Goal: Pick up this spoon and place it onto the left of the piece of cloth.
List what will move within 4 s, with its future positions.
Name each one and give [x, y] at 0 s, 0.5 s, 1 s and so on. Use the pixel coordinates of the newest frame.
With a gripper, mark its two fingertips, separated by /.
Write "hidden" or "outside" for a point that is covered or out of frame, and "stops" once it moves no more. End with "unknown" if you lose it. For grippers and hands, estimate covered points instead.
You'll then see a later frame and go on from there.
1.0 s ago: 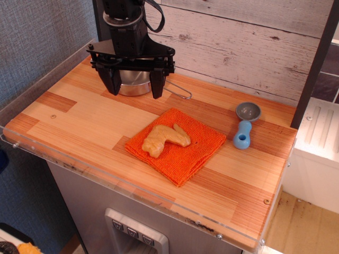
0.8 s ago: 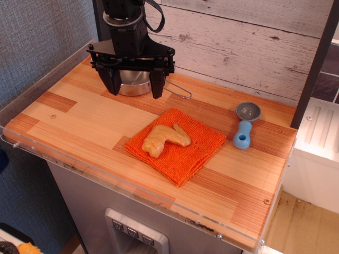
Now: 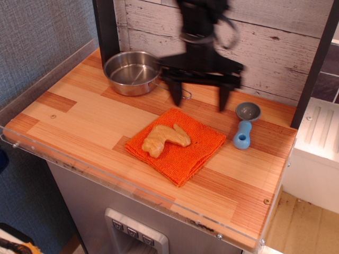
gray spoon with blue handle: [246, 124] [246, 124] [246, 124] [248, 118] [200, 92] [107, 96] [65, 101] [54, 106] [48, 110]
black robot gripper: [177, 106]/[221, 111] [211, 120]/[253, 127] [227, 135]/[268, 142] [236, 130]/[255, 133] [190, 103]/[209, 105] [96, 106]/[116, 109] [55, 110]/[72, 115] [43, 114]/[64, 119] [34, 116]/[63, 121]

